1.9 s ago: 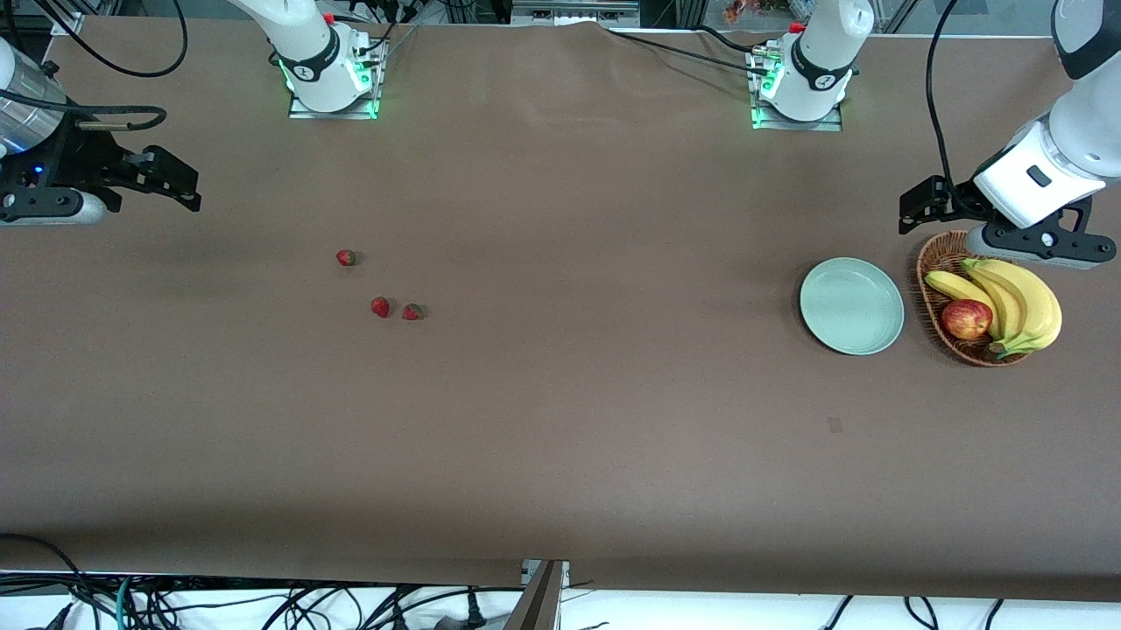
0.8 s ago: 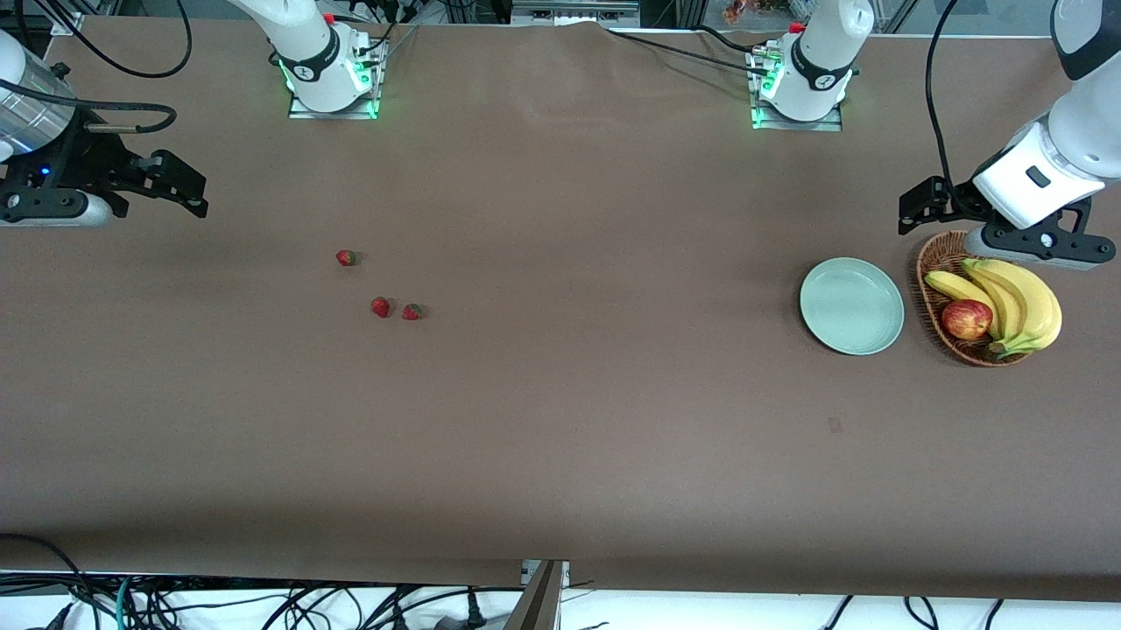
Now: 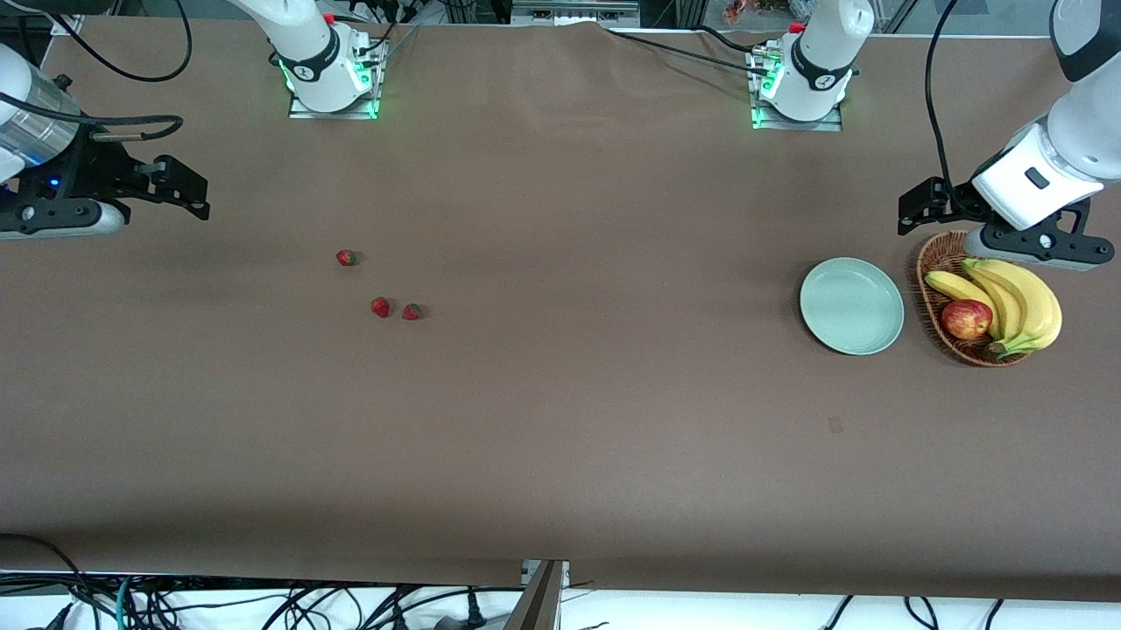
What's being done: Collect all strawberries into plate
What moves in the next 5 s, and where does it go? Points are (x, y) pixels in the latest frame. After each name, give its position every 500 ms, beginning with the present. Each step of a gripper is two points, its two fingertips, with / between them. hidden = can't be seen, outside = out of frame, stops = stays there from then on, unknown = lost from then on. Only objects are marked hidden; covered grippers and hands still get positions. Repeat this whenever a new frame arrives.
robot's right gripper: (133, 218)/(205, 215) (159, 221)/(228, 213) (237, 266)/(296, 257) (343, 314)/(391, 308) (388, 323)/(430, 320) (394, 311)/(428, 309) (404, 310)/(430, 309) (404, 312)/(430, 311) (399, 316)/(427, 314) stops

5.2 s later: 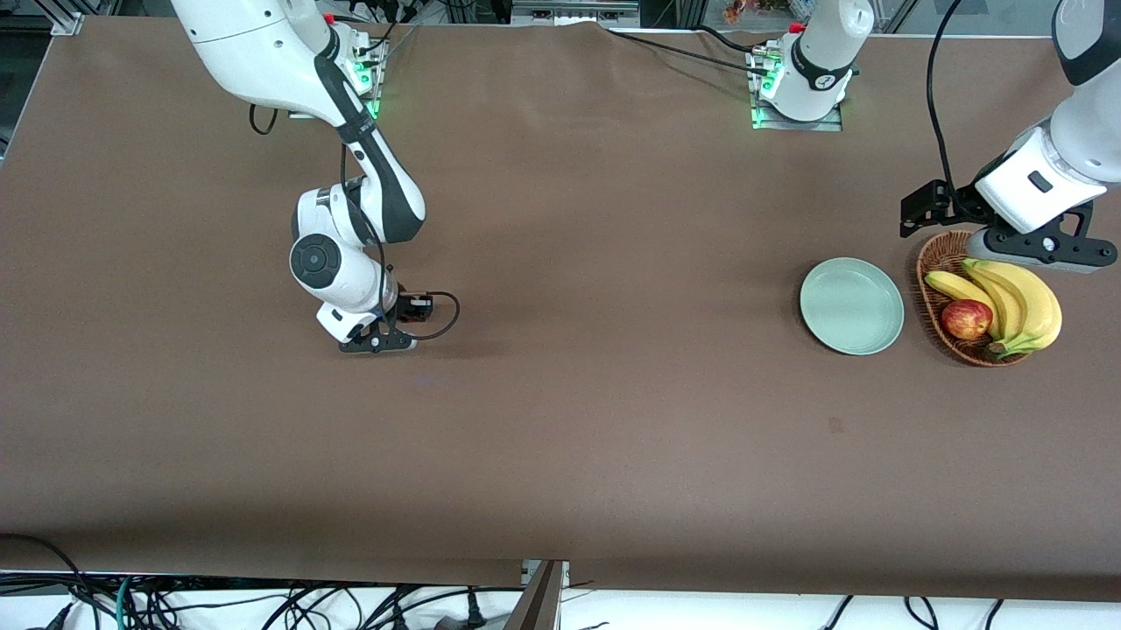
red strawberry: (412, 313) (470, 315) (529, 317) (636, 298) (680, 288) (696, 295) (704, 308) hidden hidden hidden hidden
robot's left gripper: (904, 231)/(971, 240) (905, 231)/(971, 240) (906, 231)/(972, 240) (907, 232)/(974, 239) (909, 232)/(976, 239) (910, 233)/(976, 239) (846, 246)/(907, 250) (731, 269)/(784, 269) (693, 300)/(739, 298) (682, 308)/(725, 305) (696, 313)/(717, 311)
robot's right gripper: (404, 319)/(420, 318) (418, 326)/(434, 325) (519, 328)/(535, 331) (637, 312)/(652, 316) (673, 292)/(694, 297) (614, 319)/(656, 329) (485, 331)/(537, 333) (376, 337)/(427, 334) (344, 316)/(391, 313) (351, 309)/(392, 308) (361, 309)/(392, 307)

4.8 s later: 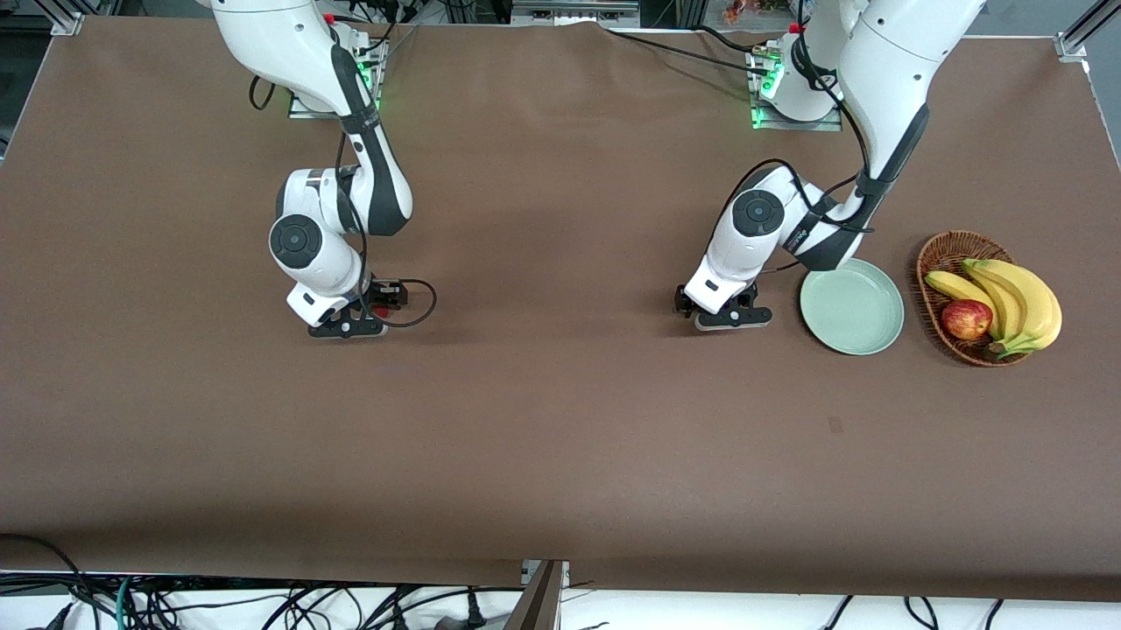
red strawberry: (380, 308) (380, 308) (384, 311) (455, 316) (573, 310) (673, 298) (709, 270) (711, 254) (713, 254) hidden hidden
robot's left gripper: (687, 312)/(723, 309) (703, 310)/(718, 309) (713, 309)/(728, 307) (814, 312)/(830, 312) (877, 310)/(893, 312) (854, 316)/(872, 318) (853, 314)/(899, 320) (831, 307)/(878, 310) (723, 280)/(770, 278) (705, 255)/(747, 253) (696, 247)/(737, 244)
robot's right gripper: (358, 308)/(395, 306) (365, 310)/(389, 309) (375, 312)/(391, 312) (456, 327)/(471, 327) (583, 323)/(597, 326) (653, 301)/(675, 305) (632, 316)/(666, 326) (505, 324)/(546, 330) (371, 285)/(409, 287) (318, 283)/(357, 278) (316, 269)/(355, 263)

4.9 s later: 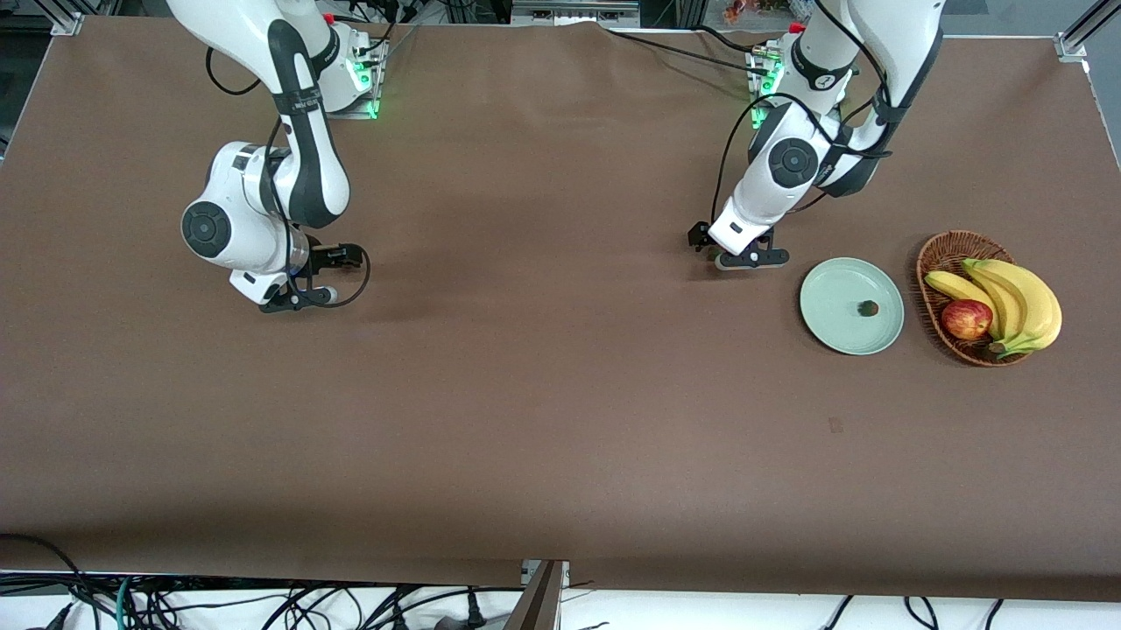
robot's left gripper: (697, 247)/(739, 245) (699, 249)/(727, 247) (707, 255)/(721, 254) (778, 284)/(794, 282) (850, 294)/(866, 294) (839, 301)/(857, 302) (841, 302)/(886, 306) (854, 300)/(901, 303) (808, 300)/(855, 301) (755, 294)/(801, 291) (702, 294)/(746, 289)
robot's right gripper: (317, 271)/(355, 264) (316, 265)/(351, 260) (329, 263)/(358, 259) (335, 262)/(355, 259) (342, 273)/(358, 271) (414, 318)/(431, 316) (580, 320)/(596, 322) (656, 293)/(678, 299) (600, 303)/(644, 318) (459, 294)/(512, 305) (351, 294)/(408, 305)

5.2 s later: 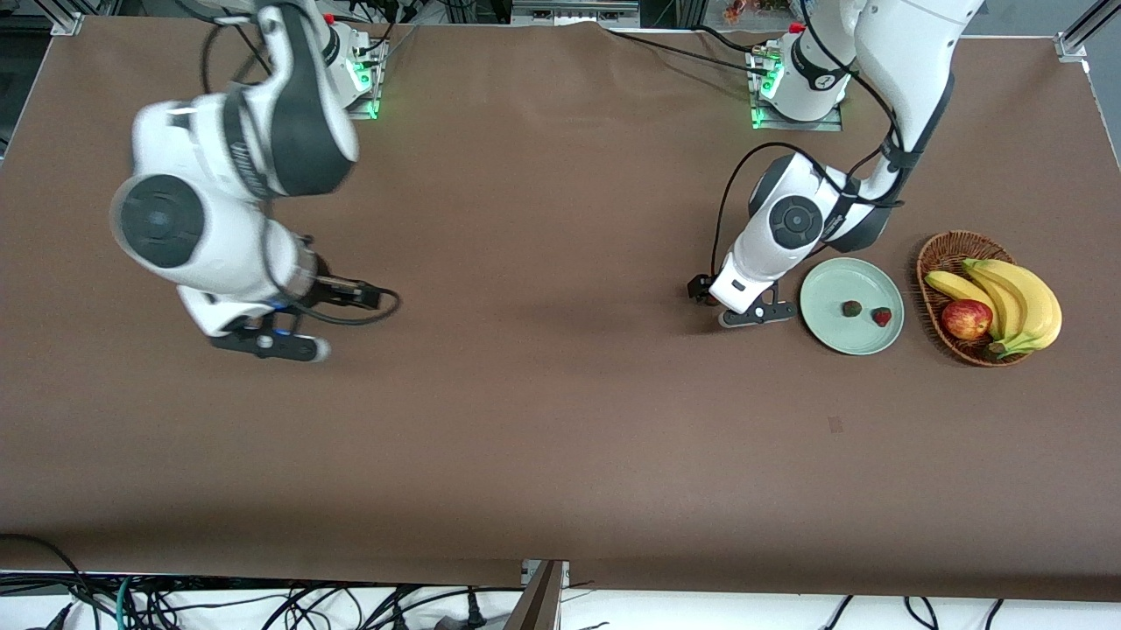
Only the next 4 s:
robot's left gripper: (698, 295)/(741, 290) (698, 294)/(731, 289) (707, 297)/(721, 294) (772, 308)/(788, 306) (836, 310)/(851, 310) (821, 312)/(844, 312) (851, 308)/(902, 309) (882, 263)/(940, 266) (905, 230)/(969, 235)
robot's right gripper: (305, 292)/(365, 302) (174, 211)/(236, 216) (146, 190)/(213, 193) (128, 204)/(195, 209) (106, 204)/(174, 210) (108, 209)/(176, 214) (99, 210)/(168, 215) stops

